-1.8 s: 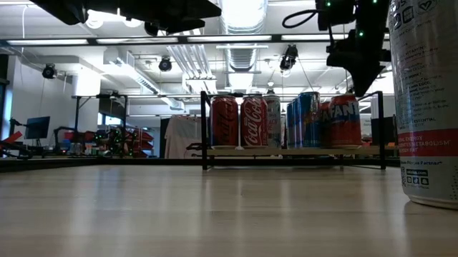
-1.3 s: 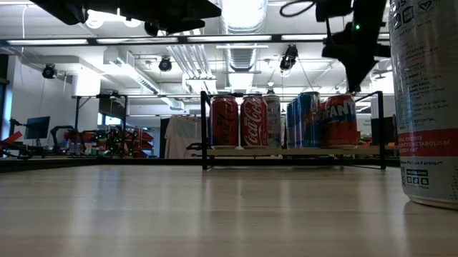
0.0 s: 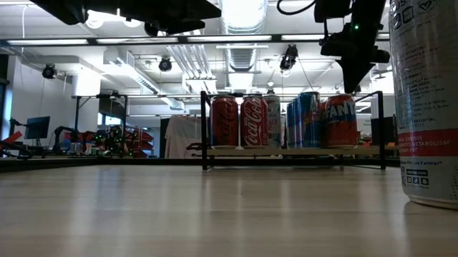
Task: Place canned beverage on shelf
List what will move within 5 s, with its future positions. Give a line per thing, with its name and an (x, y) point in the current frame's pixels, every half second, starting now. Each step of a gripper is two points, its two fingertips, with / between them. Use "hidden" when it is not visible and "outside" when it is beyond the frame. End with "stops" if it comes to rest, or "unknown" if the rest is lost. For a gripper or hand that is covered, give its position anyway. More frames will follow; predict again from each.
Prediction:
robot's left gripper: (203, 24)/(218, 14) (203, 24)/(218, 14) (203, 24)/(218, 14) (203, 22)/(218, 11) (204, 20)/(219, 9) (200, 20)/(217, 13) (200, 20)/(217, 13) (200, 20)/(217, 13) (200, 20)/(217, 13) (209, 10)/outside outside
robot's right gripper: (348, 91)/(348, 91) (350, 93)/(350, 93) (345, 87)/(345, 87) (309, 64)/(309, 64) (322, 91)/(322, 91) (319, 109)/(319, 109) (317, 106)/(317, 106) (317, 105)/(317, 105) (316, 101)/(316, 101) (304, 55)/(304, 55) outside

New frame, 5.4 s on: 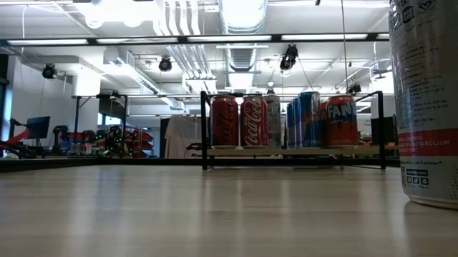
white Celsius Peach Vibe can: (434, 96) (434, 96) (434, 96) (434, 96) (427, 86) (388, 81) (329, 82) (291, 85) (287, 94) (286, 103) (286, 110)
robot's left gripper: outside outside outside outside outside outside outside outside outside/(191, 1) outside/(187, 2) (171, 3)/(185, 8)
robot's right gripper: outside outside outside outside/(416, 21) outside/(404, 42) outside (276, 33)/(287, 44) (287, 62)/(299, 66) (282, 71)/(294, 73) (281, 83)/(293, 84) (280, 89)/(293, 90)

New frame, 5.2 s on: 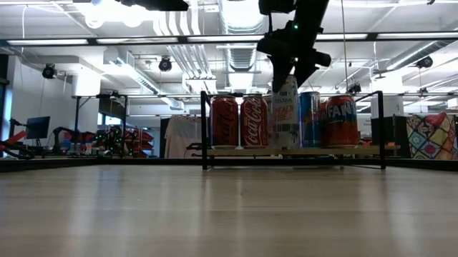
robot's right gripper: (280, 90)/(293, 91) (278, 90)/(291, 90) (277, 90)/(290, 90) (277, 90)/(290, 91) (277, 91)/(290, 91) (279, 93)/(292, 94) (278, 93)/(292, 94) (277, 93)/(293, 93) (277, 89)/(293, 89) (270, 71)/(285, 73) (276, 55)/(290, 60)

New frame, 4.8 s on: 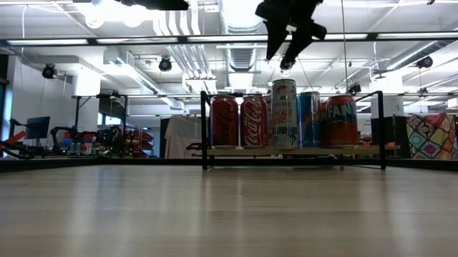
robot's left gripper: (171, 3)/(185, 7) (171, 3)/(185, 7) (171, 2)/(185, 7) (171, 2)/(185, 6) (171, 2)/(185, 7) (171, 2)/(185, 7) (171, 2)/(185, 7) (171, 3)/(186, 5) outside/(190, 5) outside/(187, 10) (171, 6)/(186, 21)
robot's right gripper: (271, 60)/(287, 63) (298, 57)/(303, 60) (302, 68)/(302, 68) (295, 80)/(295, 80) (289, 82)/(289, 82) (289, 83)/(289, 83) (287, 82)/(287, 82) (275, 55)/(275, 55) (286, 70)/(286, 70) (298, 100)/(298, 100) (285, 88)/(285, 88)

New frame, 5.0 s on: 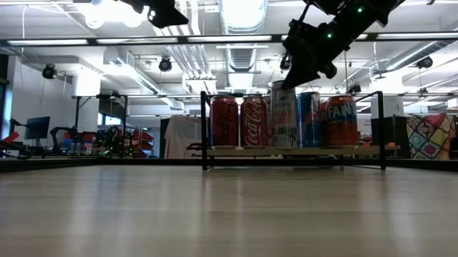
robot's left gripper: (171, 6)/(186, 21) (171, 10)/(186, 25) (171, 11)/(186, 26) (171, 11)/(186, 27) (171, 12)/(186, 27) (171, 13)/(186, 28) stops

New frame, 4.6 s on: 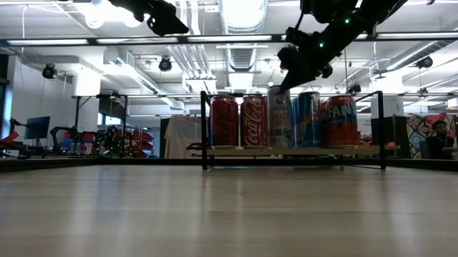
robot's right gripper: (283, 89)/(283, 89) (283, 89)/(283, 89) (278, 90)/(278, 90) (279, 90)/(279, 90) (279, 88)/(279, 88) (280, 91)/(280, 91) (279, 95)/(279, 95) (279, 97)/(279, 97) (278, 96)/(278, 96) (282, 91)/(282, 91) (284, 92)/(284, 92)

